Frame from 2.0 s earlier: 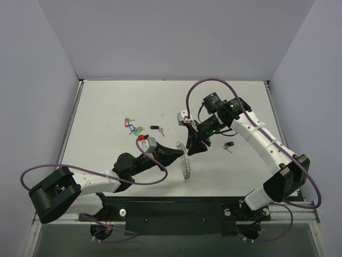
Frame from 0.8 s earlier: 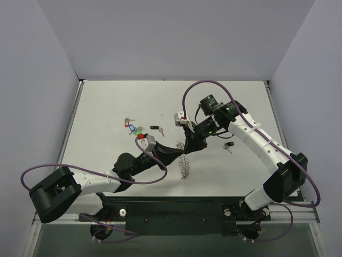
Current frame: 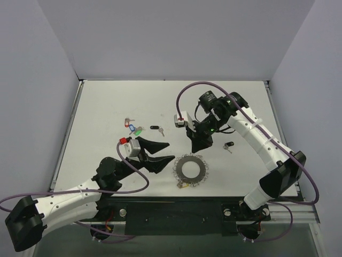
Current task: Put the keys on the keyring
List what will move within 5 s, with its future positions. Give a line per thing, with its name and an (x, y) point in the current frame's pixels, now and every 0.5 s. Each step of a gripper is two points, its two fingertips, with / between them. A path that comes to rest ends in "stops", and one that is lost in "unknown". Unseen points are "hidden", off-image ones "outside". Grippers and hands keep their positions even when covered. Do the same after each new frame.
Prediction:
robot's left gripper: (169, 144)/(175, 155) (177, 155)/(183, 163) (200, 164)/(204, 169) (180, 161)/(190, 169) (160, 146)/(170, 148) (158, 149)/(168, 152) stops
robot's right gripper: (193, 152)/(192, 151) (206, 155)/(208, 149) (217, 141)/(222, 137) (214, 160)/(216, 153) (204, 161)/(207, 156) (192, 146)/(194, 146) (191, 150)/(194, 150) (192, 153)/(194, 153) stops

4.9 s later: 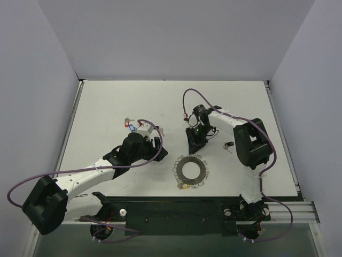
metal disc with keyrings: (191, 170) (191, 170) (191, 170) (191, 170) (191, 171) (190, 172) (190, 171) (190, 156) (191, 139) (192, 147) (188, 142)
key with yellow tag: (183, 186) (183, 186) (183, 186) (183, 186) (183, 187) (183, 188) (183, 188) (184, 169) (188, 152) (192, 170) (187, 158)
robot's left gripper: (157, 150)/(167, 152) (157, 150)/(167, 152) (156, 150)/(166, 152) (156, 151)/(166, 153) (155, 151)/(166, 153) (155, 151)/(165, 153) (155, 150)/(165, 152) (158, 147)/(167, 152) (166, 132)/(172, 142) (177, 131)/(179, 136) (181, 132)/(182, 133)
robot's right gripper: (190, 154)/(193, 153) (193, 151)/(195, 150) (192, 152)/(194, 152) (191, 154)/(194, 154) (191, 155)/(194, 155) (192, 156)/(194, 156) (192, 157)/(193, 157) (192, 144)/(193, 143) (197, 129)/(197, 128) (195, 132)/(194, 130) (189, 133)/(189, 132)

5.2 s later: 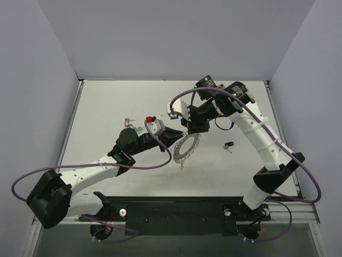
metal disc with keyrings: (186, 147) (186, 147) (189, 136) (185, 149) (185, 148) (187, 147) (188, 146) (187, 139) (185, 139) (187, 147) (186, 146)
key with yellow tag: (182, 166) (182, 173) (192, 150) (180, 174) (181, 165) (185, 166) (189, 167) (191, 153) (188, 153) (188, 170) (187, 164)

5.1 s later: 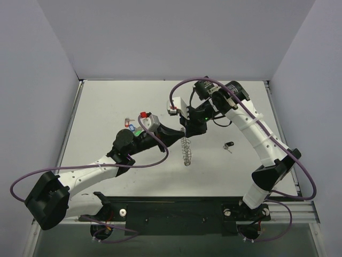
metal disc with keyrings: (185, 146) (185, 144) (192, 152) (195, 155) (198, 154) (200, 153) (198, 154) (197, 155) (197, 155) (198, 152) (192, 150)
key with yellow tag: (187, 163) (178, 157) (185, 170) (187, 174) (195, 171) (202, 170) (196, 173) (190, 173) (191, 171) (198, 170) (193, 167)
robot's left gripper: (184, 133)/(184, 133) (176, 129)/(180, 137) (188, 140)/(189, 144) (196, 145)/(197, 148) (195, 140)/(196, 144) (196, 141)/(198, 145) (197, 143)/(198, 146) (198, 143)/(199, 147) (200, 143)/(201, 146) (200, 143)/(200, 143) (191, 140)/(191, 140)
robot's right gripper: (186, 137)/(186, 135) (190, 137)/(191, 136) (198, 145)/(198, 143) (199, 146)/(199, 144) (200, 146)/(200, 145) (201, 147)/(200, 145) (201, 147)/(201, 145) (202, 147)/(201, 145) (201, 147)/(201, 146) (202, 149)/(201, 144) (208, 146)/(206, 127)

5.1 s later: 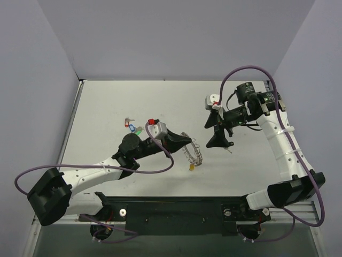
key with yellow tag: (192, 167) (188, 168) (184, 167) (180, 166) (184, 167) (186, 165) (185, 163) (184, 165) (189, 165) (187, 160) (187, 161)
robot's left gripper: (191, 140)/(191, 140) (190, 139)/(190, 139) (187, 140)/(187, 140) (187, 141)/(187, 141) (187, 138)/(187, 138) (186, 136)/(186, 136) (186, 137)/(186, 137) (183, 135)/(185, 140) (180, 138)/(183, 145) (186, 136)/(188, 140) (188, 136)/(189, 140)
robot's right gripper: (206, 146)/(204, 128) (198, 142)/(196, 134) (197, 146)/(195, 139) (194, 145)/(192, 140) (191, 142)/(190, 136) (188, 139)/(188, 137) (188, 139)/(188, 138) (189, 141)/(189, 140) (190, 137)/(190, 135) stops

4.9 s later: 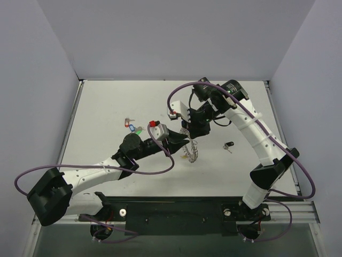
metal disc with keyrings: (189, 145) (190, 149) (190, 146) (184, 143) (185, 145) (186, 145) (188, 145) (188, 145) (187, 147) (188, 149) (191, 154)
key with yellow tag: (185, 157) (191, 168) (191, 163) (180, 161) (183, 165) (183, 165) (191, 163) (187, 163) (183, 165) (186, 166) (191, 173)
robot's left gripper: (187, 136)/(189, 140) (189, 136)/(190, 138) (190, 137)/(190, 137) (185, 133)/(185, 133) (186, 132)/(186, 132) (187, 133)/(187, 133) (188, 135)/(188, 135) (188, 135)/(188, 135) (187, 134)/(189, 138) (178, 132)/(181, 140) (182, 136)/(185, 144)
robot's right gripper: (191, 138)/(191, 137) (191, 139)/(191, 138) (192, 141)/(191, 136) (200, 143)/(198, 134) (195, 141)/(194, 135) (194, 137)/(193, 132) (190, 137)/(189, 135) (189, 138)/(189, 137) (190, 139)/(189, 138) (190, 142)/(190, 140) (194, 148)/(194, 146)

